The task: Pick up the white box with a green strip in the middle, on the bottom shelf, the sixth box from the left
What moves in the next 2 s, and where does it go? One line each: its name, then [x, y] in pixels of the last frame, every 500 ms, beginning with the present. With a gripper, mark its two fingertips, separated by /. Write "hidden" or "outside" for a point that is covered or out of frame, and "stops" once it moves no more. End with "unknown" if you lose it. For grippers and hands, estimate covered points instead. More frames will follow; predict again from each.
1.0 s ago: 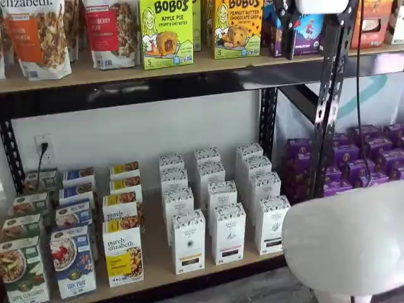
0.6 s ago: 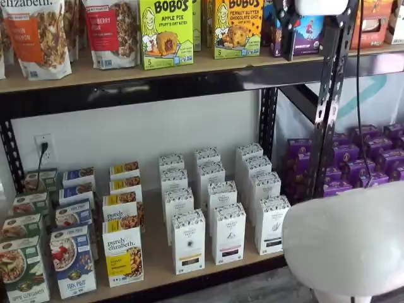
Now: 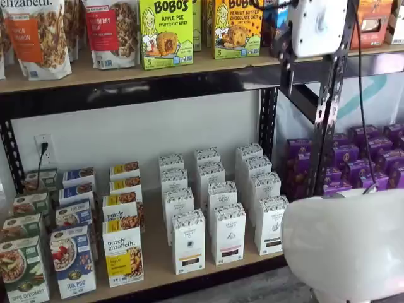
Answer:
robot gripper: [288, 97]/[326, 92] [281, 150]/[315, 144] [264, 188]/[297, 181] [257, 213]/[288, 206] [257, 229]/[285, 223]

